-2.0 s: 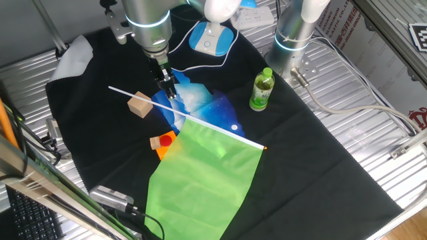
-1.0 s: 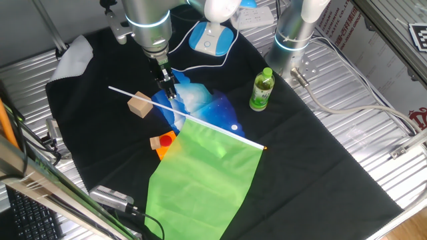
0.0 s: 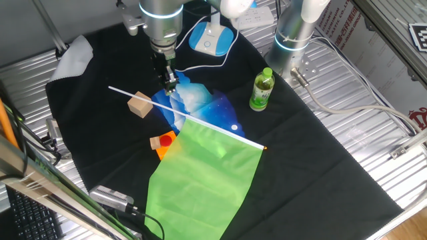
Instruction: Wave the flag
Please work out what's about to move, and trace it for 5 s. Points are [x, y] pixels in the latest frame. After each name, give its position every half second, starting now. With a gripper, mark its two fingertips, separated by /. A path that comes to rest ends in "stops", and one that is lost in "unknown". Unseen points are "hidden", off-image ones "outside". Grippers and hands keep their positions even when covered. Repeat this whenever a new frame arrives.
gripper: [168, 94]/[162, 84] [165, 90]/[165, 89] [164, 91]/[164, 91] [164, 96]/[164, 96] [164, 99]/[164, 99] [161, 104]/[161, 104] [160, 105]/[160, 105] [159, 105]/[159, 105] [160, 106]/[160, 106] stops

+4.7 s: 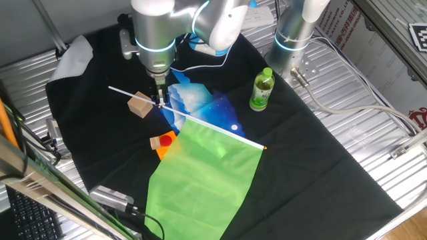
gripper: [160, 107]/[160, 107] [161, 110]/[160, 105] [161, 111]/[160, 107] [161, 111]/[160, 104] [162, 110]/[160, 102] [162, 111]/[160, 103] [163, 113]/[160, 100] stops

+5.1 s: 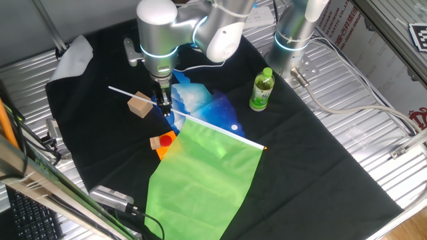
green flag on white pole: [199, 175] [199, 175] [200, 174] [215, 167] [232, 155] [232, 152] [231, 151] [231, 149] [230, 147] [230, 145] [230, 143]
gripper: [165, 115]/[161, 103] [165, 116]/[161, 103] [164, 114]/[162, 106] [164, 112]/[163, 108] [163, 111]/[163, 110] [161, 110]/[161, 109] [158, 108]/[158, 107] [156, 105]/[156, 104] [155, 103]/[155, 102] [154, 100]/[154, 99] [154, 95]/[154, 95]

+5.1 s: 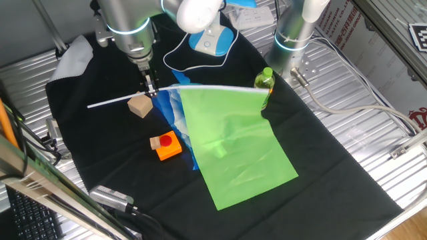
green flag on white pole: [230, 143] [229, 139] [228, 140] [227, 139] [225, 138] [224, 136] [224, 133] [222, 125] [220, 117] [219, 111] [218, 105]
gripper: [154, 95]/[154, 94] [153, 96]/[152, 95] [153, 94]/[153, 93] [150, 95]/[150, 94] [148, 95]/[147, 94] [147, 94]/[147, 93] [146, 91]/[146, 90] [144, 83]/[144, 82] [144, 78]/[144, 77] [142, 76]/[142, 75] [141, 68]/[140, 68]

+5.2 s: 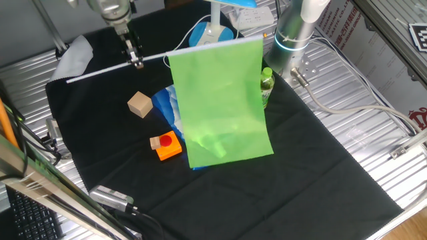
green flag on white pole: [218, 102] [215, 101] [216, 107] [216, 101] [212, 101] [211, 104] [210, 108] [210, 113] stops
gripper: [140, 64]/[140, 63] [140, 71]/[140, 70] [141, 87]/[141, 86] [142, 73]/[141, 72] [139, 76]/[138, 76] [138, 80]/[137, 79] [136, 86]/[136, 85] [139, 93]/[139, 92] [140, 97]/[140, 96] [142, 101]/[141, 100] [143, 100]/[143, 99]

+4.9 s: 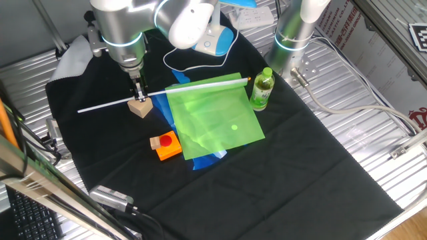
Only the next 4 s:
gripper: [142, 101]/[142, 100] [143, 100]/[143, 99] [143, 100]/[143, 99] [143, 100]/[143, 99] [144, 99]/[143, 97] [144, 100]/[143, 96] [144, 101]/[142, 96] [147, 101]/[143, 92] [148, 100]/[143, 91]

